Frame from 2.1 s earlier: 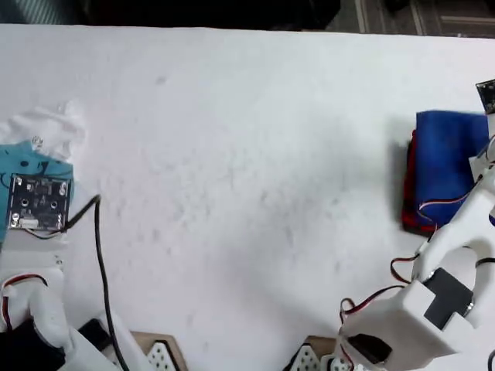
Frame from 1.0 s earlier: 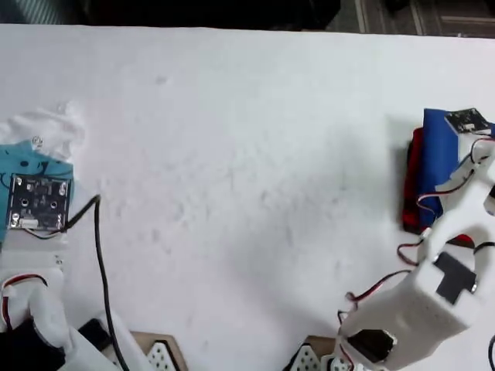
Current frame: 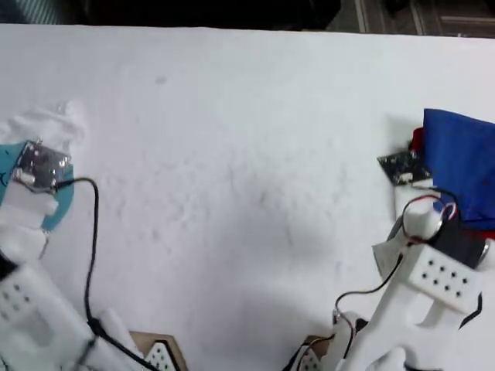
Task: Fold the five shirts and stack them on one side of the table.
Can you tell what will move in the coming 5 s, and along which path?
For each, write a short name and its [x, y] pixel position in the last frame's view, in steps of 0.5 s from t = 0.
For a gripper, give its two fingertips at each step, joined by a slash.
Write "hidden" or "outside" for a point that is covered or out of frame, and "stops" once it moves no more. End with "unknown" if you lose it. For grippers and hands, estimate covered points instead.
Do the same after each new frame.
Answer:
teal printed shirt: [25, 195] [25, 195] [25, 194] [34, 179] [59, 174] [90, 182] [120, 191] [127, 197] [118, 202] [115, 203] [105, 204]
left gripper: [41, 240]/[31, 235] [36, 230]/[14, 210] [37, 209]/[27, 200] [46, 175]/[40, 171] [53, 172]/[45, 166] [57, 194]/[46, 186] [60, 216]/[47, 205] [65, 236]/[47, 222] [72, 254]/[47, 235] [73, 253]/[63, 244] [97, 204]/[91, 199]
right gripper: [392, 261]/[414, 253] [386, 271]/[408, 264] [386, 271]/[408, 264] [385, 271]/[407, 263] [384, 271]/[406, 262] [382, 271]/[404, 262] [380, 271]/[401, 261] [366, 270]/[387, 259] [344, 268]/[364, 256] [340, 268]/[360, 255] [340, 268]/[360, 255]

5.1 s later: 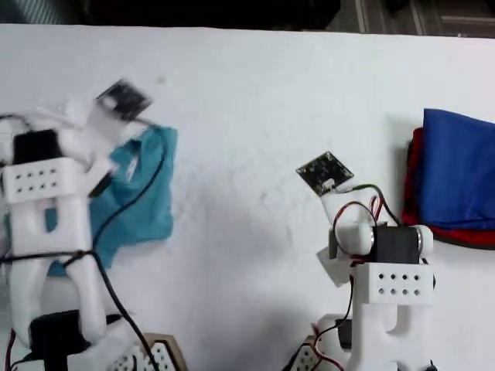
teal printed shirt: [102, 205] [157, 199] [184, 190] [182, 190] [182, 190] [182, 190] [182, 190] [181, 190] [184, 190] [195, 187] [205, 184]
left gripper: [103, 192]/[97, 187] [223, 163]/[216, 158] [244, 139]/[230, 131] [157, 114]/[131, 107] [84, 132]/[57, 130] [69, 158]/[42, 153] [57, 164]/[34, 160] [57, 166]/[33, 162] [57, 175]/[33, 169] [85, 201]/[60, 190] [113, 228]/[87, 210]
right gripper: [340, 268]/[360, 255] [374, 264]/[396, 256] [377, 262]/[400, 254] [323, 234]/[347, 223] [277, 210]/[306, 196] [263, 214]/[294, 197] [259, 221]/[287, 204] [256, 220]/[266, 214] [267, 209]/[275, 204] [291, 188]/[299, 183] [315, 167]/[322, 163]

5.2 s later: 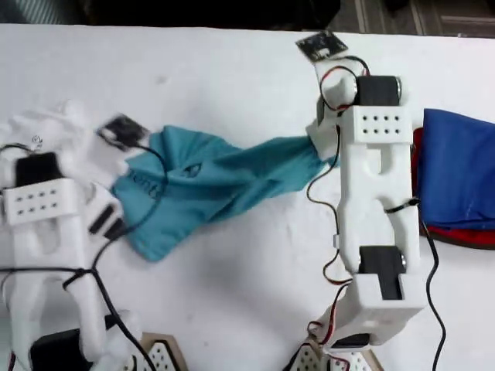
teal printed shirt: [210, 183] [211, 186] [211, 186] [211, 177] [207, 145] [224, 124] [254, 163] [260, 205] [238, 194] [227, 180] [230, 170]
left gripper: [124, 238]/[97, 218] [156, 253]/[139, 238] [158, 253]/[152, 248] [127, 205]/[122, 199] [77, 126]/[71, 120] [31, 78]/[23, 73] [11, 105]/[2, 102] [13, 156]/[6, 153] [58, 138]/[49, 134] [93, 112]/[85, 109] [113, 105]/[106, 100]
right gripper: [325, 158]/[332, 155] [324, 171]/[331, 167] [323, 172]/[330, 168] [328, 146]/[335, 142] [347, 81]/[356, 78] [404, 57]/[415, 57] [465, 118]/[476, 121] [469, 163]/[480, 166] [375, 94]/[385, 93] [320, 63]/[328, 59] [316, 54]/[324, 50]

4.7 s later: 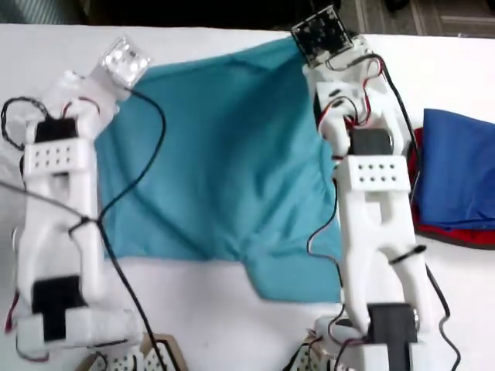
teal printed shirt: [227, 171] [232, 169] [237, 183] [239, 198] [239, 202] stops
left gripper: [102, 103]/[95, 99] [120, 106]/[113, 101] [130, 140]/[124, 134] [133, 180]/[127, 175] [129, 200]/[120, 189] [123, 212]/[109, 193] [103, 203]/[85, 180] [82, 162]/[67, 145] [79, 153]/[65, 138] [122, 147]/[107, 134] [199, 189]/[190, 172]
right gripper: [313, 49]/[322, 45] [317, 57]/[325, 53] [322, 116]/[330, 113] [323, 196]/[331, 192] [322, 232]/[332, 227] [321, 244]/[335, 238] [325, 241]/[343, 232] [314, 185]/[335, 176] [310, 161]/[327, 154] [334, 129]/[352, 122] [379, 124]/[398, 119]

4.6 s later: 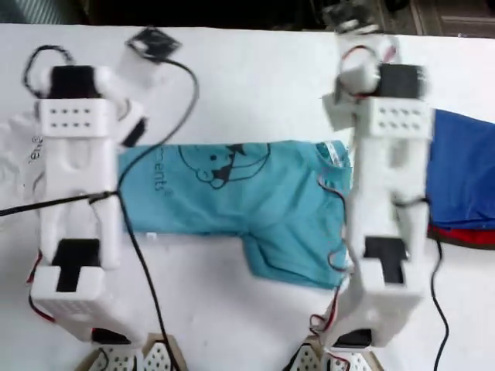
teal printed shirt: [240, 202] [240, 202] [240, 202] [240, 202] [240, 202] [237, 198] [230, 190] stops
left gripper: [132, 146]/[118, 133] [216, 199]/[208, 181] [283, 247]/[283, 225] [289, 274]/[294, 249] [295, 279]/[301, 262] [299, 251]/[299, 244] [288, 207]/[286, 200] [273, 184]/[265, 172] [274, 182]/[263, 164] [258, 211]/[250, 187] [215, 212]/[199, 192]
right gripper: [340, 122]/[358, 114] [389, 125]/[407, 120] [428, 130]/[446, 127] [423, 147]/[442, 143] [421, 157]/[440, 152] stops

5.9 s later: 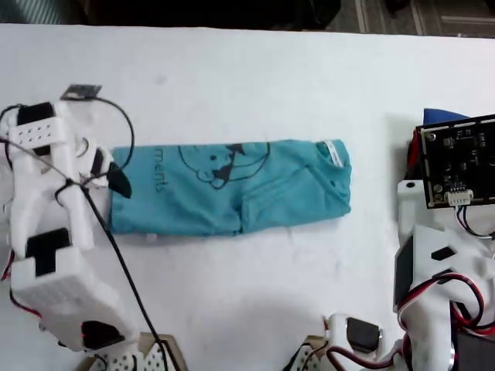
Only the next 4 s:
teal printed shirt: [229, 187] [228, 187] [214, 186] [229, 185] [244, 185] [257, 184] [263, 185] [270, 185] [271, 185]
left gripper: [128, 196]/[92, 189] [124, 199]/[114, 195] [109, 190]/[102, 187] [169, 182]/[163, 178] [229, 174]/[223, 168] [273, 166]/[266, 159] [253, 158]/[239, 149] [232, 151]/[211, 139] [170, 130]/[149, 120]
right gripper: [418, 161]/[437, 156] [418, 161]/[437, 156] [418, 161]/[437, 156] [417, 162]/[436, 157] [416, 162]/[435, 157] [415, 163]/[435, 158] [415, 163]/[435, 158] [415, 163]/[435, 158] [385, 175]/[408, 167]

